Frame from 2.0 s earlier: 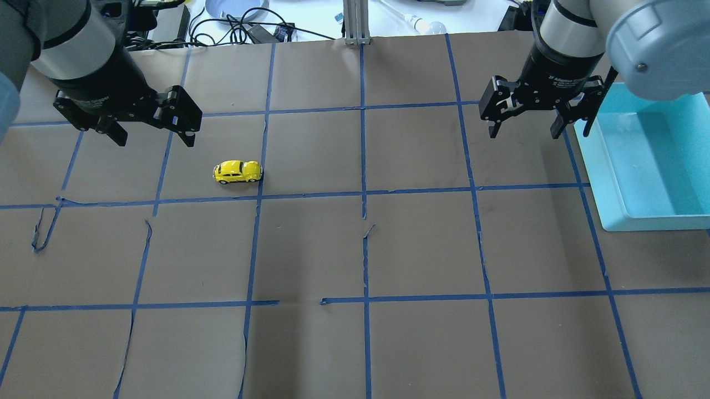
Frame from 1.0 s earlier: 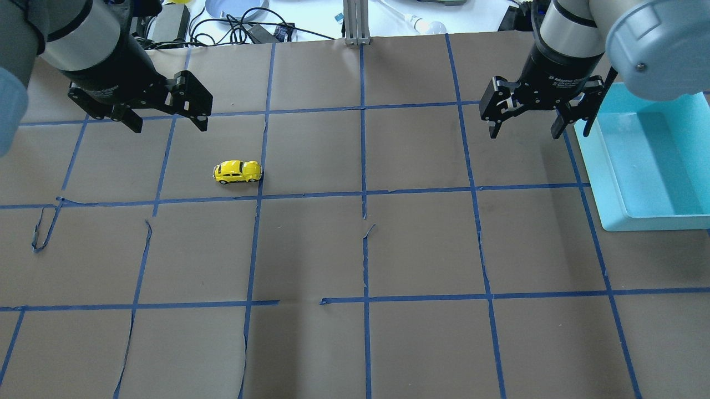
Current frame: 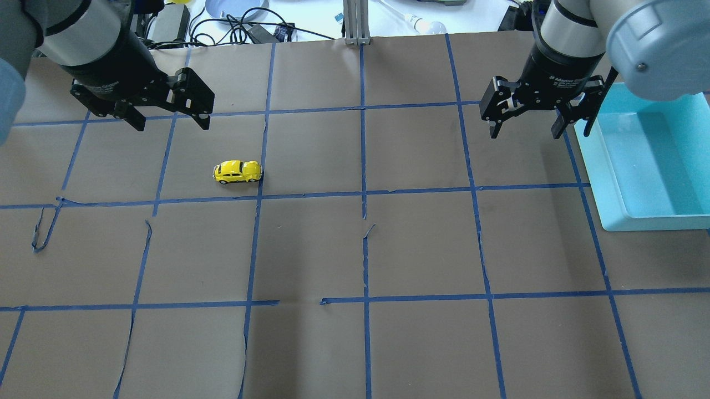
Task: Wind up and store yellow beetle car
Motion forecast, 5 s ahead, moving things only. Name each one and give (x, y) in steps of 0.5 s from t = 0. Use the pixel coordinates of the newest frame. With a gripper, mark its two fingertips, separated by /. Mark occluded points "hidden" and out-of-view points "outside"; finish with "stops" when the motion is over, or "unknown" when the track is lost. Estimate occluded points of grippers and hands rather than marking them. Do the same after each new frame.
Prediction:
robot's left gripper: (147, 127)/(206, 125) (147, 126)/(206, 123) (149, 125)/(207, 123) (166, 124)/(215, 137) (202, 130)/(223, 162) (230, 132)/(228, 168) (237, 140)/(233, 173) (240, 145)/(236, 177) (236, 149)/(234, 180) (237, 155)/(235, 184) (241, 157)/(239, 184)

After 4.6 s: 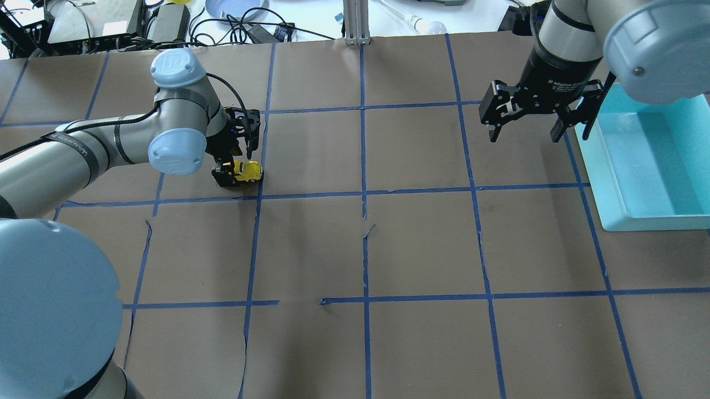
yellow beetle toy car: (237, 172) (237, 172) (237, 173) (233, 174) (222, 174) (210, 173) (197, 173) (182, 175) (170, 176) (166, 176) (163, 176)
robot's left gripper: (238, 156)/(236, 184) (242, 158)/(240, 184) (239, 161)/(237, 182) (236, 167)/(235, 183) (222, 167)/(221, 182) (214, 167)/(212, 183) (200, 168)/(197, 183) (183, 170)/(180, 185) (172, 171)/(169, 186) (166, 171)/(162, 187) (164, 168)/(160, 189)

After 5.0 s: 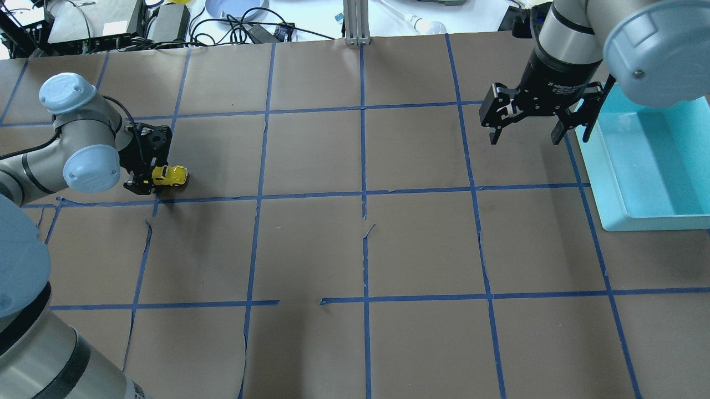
yellow beetle toy car: (163, 176) (282, 172) (400, 168) (551, 163) stops
robot's left gripper: (164, 167)/(159, 189) (164, 162)/(158, 189) (178, 144)/(177, 171) (205, 116)/(220, 144) (196, 113)/(236, 129) (182, 123)/(234, 128) (158, 114)/(214, 115) (154, 114)/(210, 113) stops
robot's right gripper: (495, 140)/(551, 140) (495, 140)/(552, 140) (495, 140)/(551, 140) (495, 141)/(547, 135) (496, 138)/(542, 124) (521, 139)/(554, 115) (555, 155)/(576, 123) (562, 155)/(573, 121) (543, 157)/(549, 125) (555, 168)/(558, 136) (555, 176)/(555, 147)

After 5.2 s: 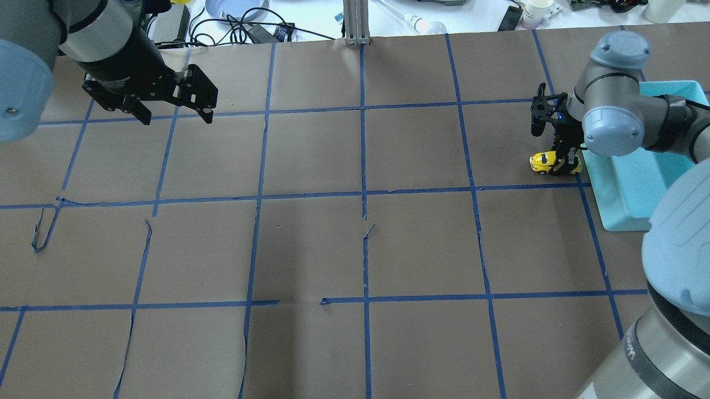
yellow beetle toy car: (556, 163) (555, 148) (586, 104) (678, 90) (666, 114) (653, 137) (644, 156) (640, 161) (637, 166) stops
robot's right gripper: (555, 173)/(555, 152) (555, 157)/(555, 142) (584, 109)/(583, 92) (680, 100)/(677, 82) (683, 133)/(680, 116) (656, 155)/(654, 139) (647, 161)/(644, 143) (666, 142)/(668, 108) (670, 119)/(702, 91) (631, 99)/(681, 92) (592, 89)/(647, 95)

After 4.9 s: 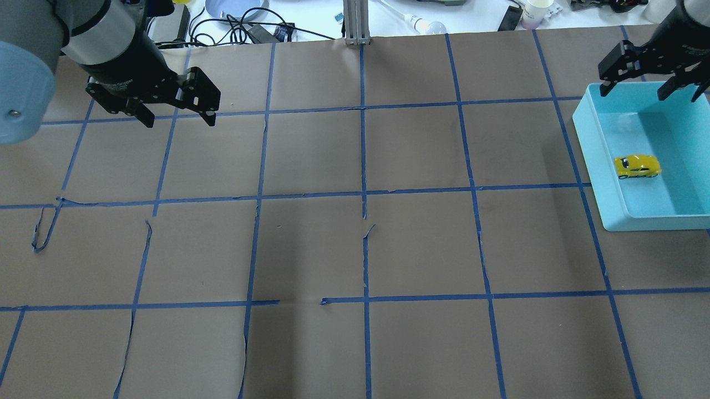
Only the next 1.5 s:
robot's right gripper: (604, 91)/(657, 94) (535, 90)/(590, 96) (473, 108)/(527, 112) (467, 115)/(522, 115)

